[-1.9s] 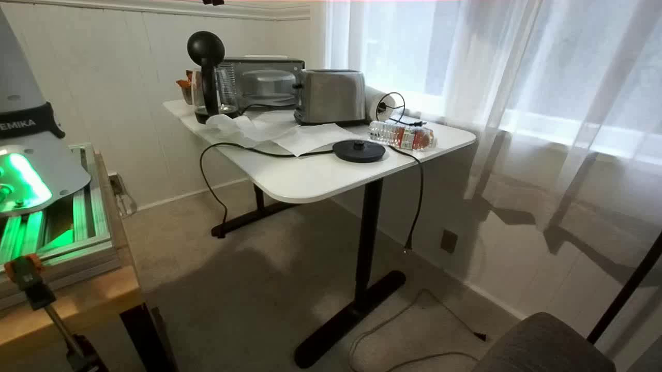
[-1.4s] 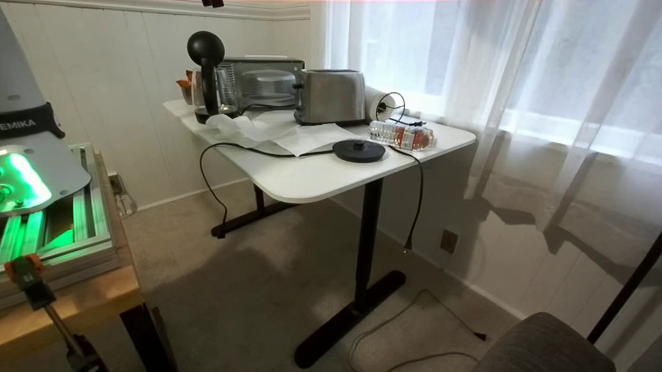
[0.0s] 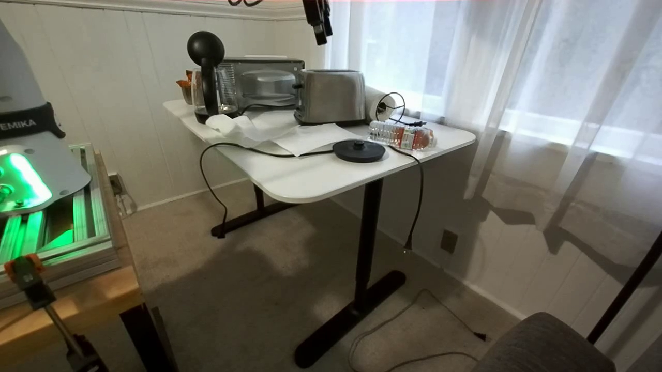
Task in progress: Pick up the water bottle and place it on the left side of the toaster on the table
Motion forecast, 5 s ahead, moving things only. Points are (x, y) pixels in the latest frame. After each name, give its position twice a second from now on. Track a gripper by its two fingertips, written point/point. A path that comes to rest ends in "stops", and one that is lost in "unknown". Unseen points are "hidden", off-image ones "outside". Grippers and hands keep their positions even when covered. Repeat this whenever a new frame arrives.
gripper: (324, 44)/(329, 36) (343, 69)/(350, 63) (346, 71)/(353, 65) (357, 78)/(363, 71) (369, 101)/(376, 93) (376, 119)/(383, 110) (380, 128)/(387, 119) (383, 135)/(388, 125) (386, 136)/(389, 130) (384, 140)/(390, 130) (384, 142)/(389, 131)

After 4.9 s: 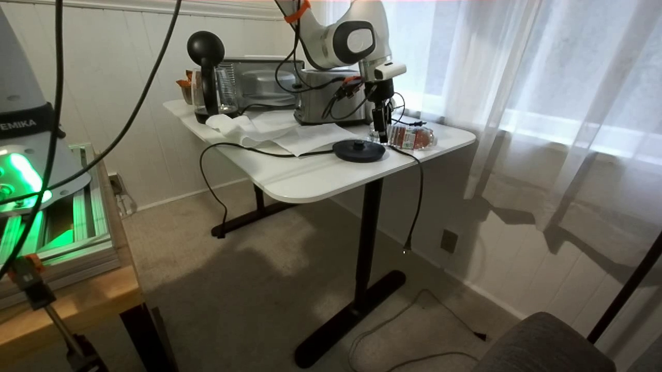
clear plastic water bottle: (401, 135) (401, 135) (401, 135) (401, 135) (402, 133) (400, 123) (388, 94) (360, 57) (331, 20) (298, 20) (298, 24)
gripper: (384, 142)/(389, 131) (385, 139)/(390, 128) (387, 134)/(391, 123) (384, 142)/(388, 131) (387, 139)/(389, 132) (387, 131)/(389, 126) (381, 96)/(380, 91) (373, 42)/(368, 39) (335, 20)/(327, 18) (295, 28)/(287, 25) (297, 31)/(289, 28)

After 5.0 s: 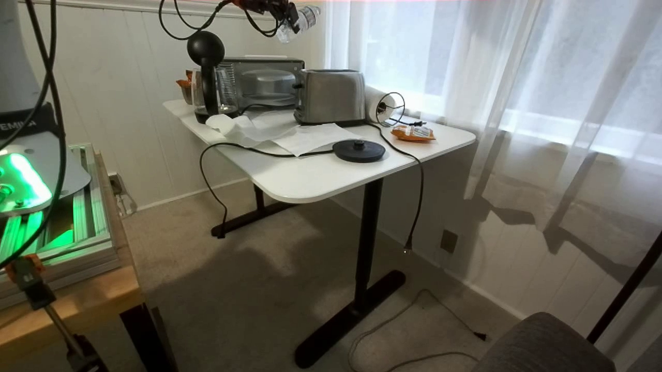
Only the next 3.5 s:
clear plastic water bottle: (298, 24) (297, 43) (310, 49) (314, 62) (311, 74) (308, 82) stops
gripper: (297, 31)/(289, 28) (298, 48)/(289, 46) (318, 52)/(309, 51) (318, 64)/(309, 63) (315, 78)/(306, 77) (312, 83)/(305, 82) (317, 78)/(304, 75) (315, 63)/(302, 60)

